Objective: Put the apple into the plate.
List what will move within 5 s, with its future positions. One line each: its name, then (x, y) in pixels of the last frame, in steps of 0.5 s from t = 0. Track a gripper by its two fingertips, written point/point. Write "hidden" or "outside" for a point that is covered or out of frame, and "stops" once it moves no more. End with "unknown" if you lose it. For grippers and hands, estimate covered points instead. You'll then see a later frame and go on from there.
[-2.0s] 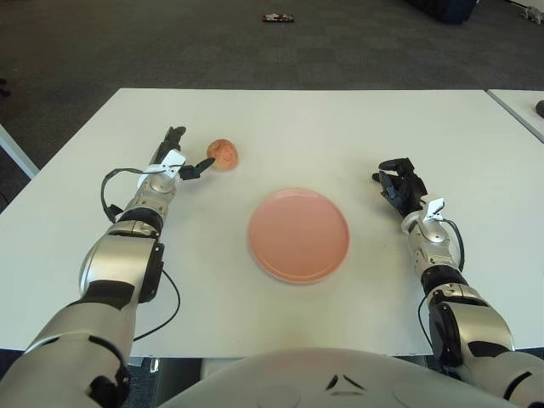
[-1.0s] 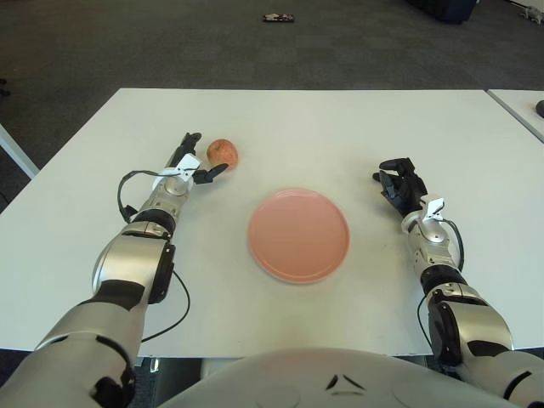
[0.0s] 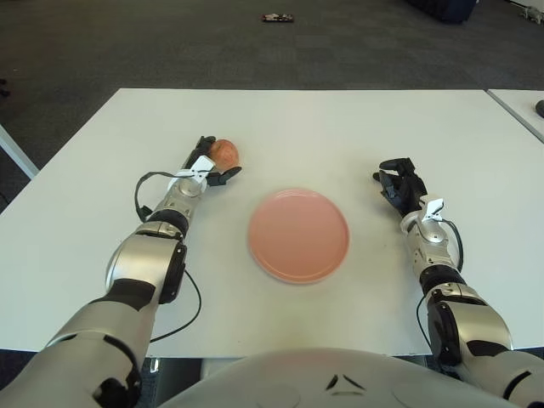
red apple: (224, 155) (224, 155) (225, 155) (225, 156) (226, 156) (227, 157) (232, 159) (236, 161) (243, 160) (255, 159) (263, 156)
left gripper: (241, 168)/(215, 138) (242, 167)/(217, 138) (243, 166)/(219, 138) (244, 166)/(219, 139) (245, 166)/(220, 139) (245, 167)/(222, 140) (247, 169)/(227, 144) (249, 168)/(232, 146) (254, 167)/(240, 144) (265, 166)/(251, 143) (271, 162)/(257, 140)

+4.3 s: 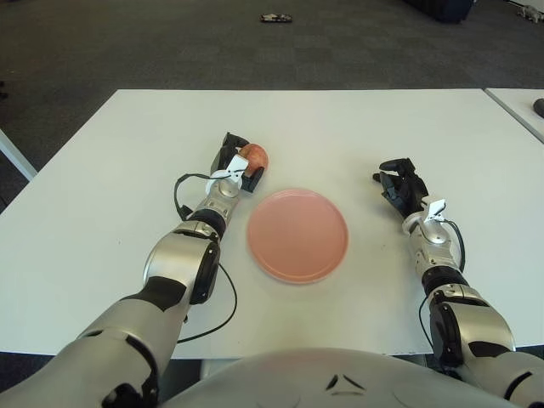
red apple: (252, 160) (260, 157) (267, 154) (274, 133) (281, 113) (290, 121) (300, 172) (295, 181) (296, 185) (296, 186) (295, 197)
left gripper: (263, 167)/(249, 144) (269, 163)/(255, 141) (275, 159)/(261, 139) (280, 144)/(269, 115) (285, 129)/(277, 91) (290, 140)/(289, 98) (296, 190)/(309, 149) (291, 199)/(306, 160) (292, 203)/(306, 165) (291, 205)/(307, 166) (288, 214)/(308, 178)

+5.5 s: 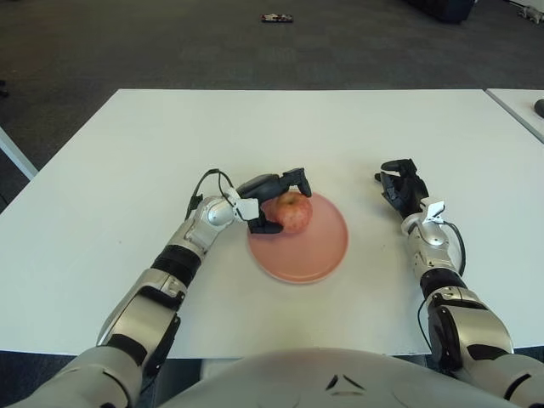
left gripper: (282, 228)/(309, 196) (281, 231)/(311, 201) (282, 234)/(312, 201) (285, 234)/(314, 194) (292, 226)/(323, 167) (289, 211)/(318, 155) (270, 166)/(286, 119) (248, 125)/(252, 88) (221, 110)/(216, 83) (223, 127)/(208, 109) (228, 150)/(213, 133)

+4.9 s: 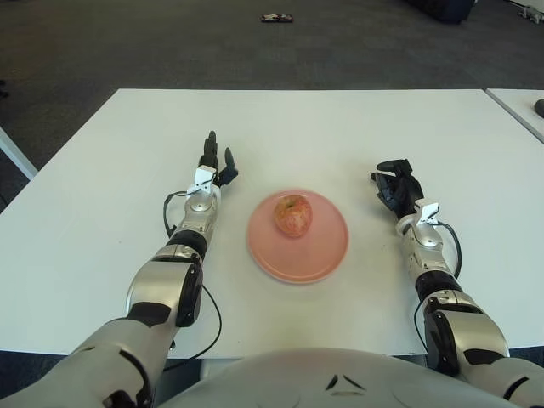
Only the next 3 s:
left gripper: (228, 148)/(212, 131) (230, 157)/(213, 139) (230, 161)/(215, 142) (231, 162)/(221, 145) (233, 164)/(227, 149) (240, 167)/(233, 152) (243, 168)/(235, 153)

